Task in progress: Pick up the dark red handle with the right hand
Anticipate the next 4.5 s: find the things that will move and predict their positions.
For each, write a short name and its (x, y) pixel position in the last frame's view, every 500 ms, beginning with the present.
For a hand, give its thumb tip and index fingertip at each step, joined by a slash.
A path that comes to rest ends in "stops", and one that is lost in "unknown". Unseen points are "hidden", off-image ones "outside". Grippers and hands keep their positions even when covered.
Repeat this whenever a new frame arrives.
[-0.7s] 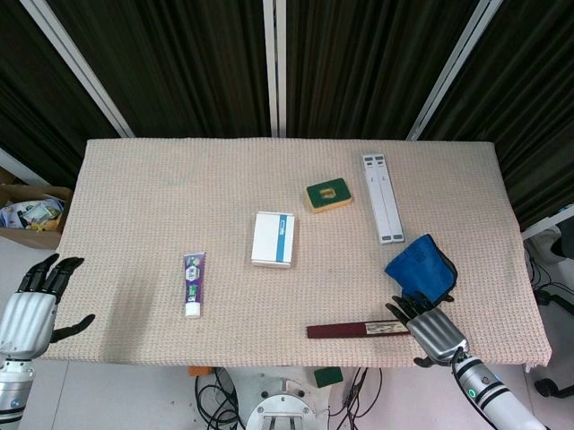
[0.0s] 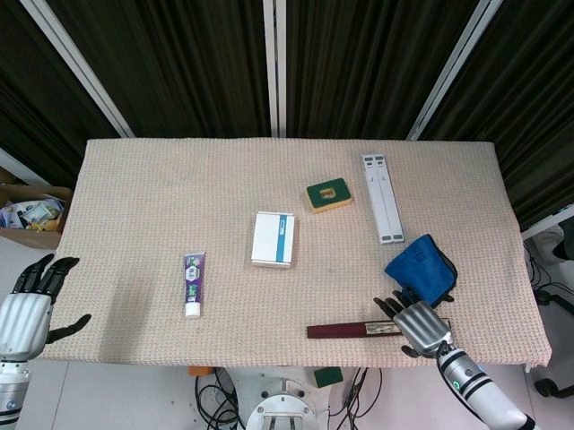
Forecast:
dark red folded fan handle: (378, 329) (378, 329) (378, 329) (374, 329) (369, 322) (339, 298) (302, 287) (293, 283) (291, 280) (290, 278)
right robot hand: (402, 348)/(375, 299) (396, 344)/(378, 311) (392, 342)/(377, 314) (385, 337)/(372, 313) (380, 329)/(368, 306) (352, 306)/(340, 282) (314, 295)/(300, 270) (306, 292)/(290, 267) (304, 289)/(287, 264) (309, 294)/(284, 257)

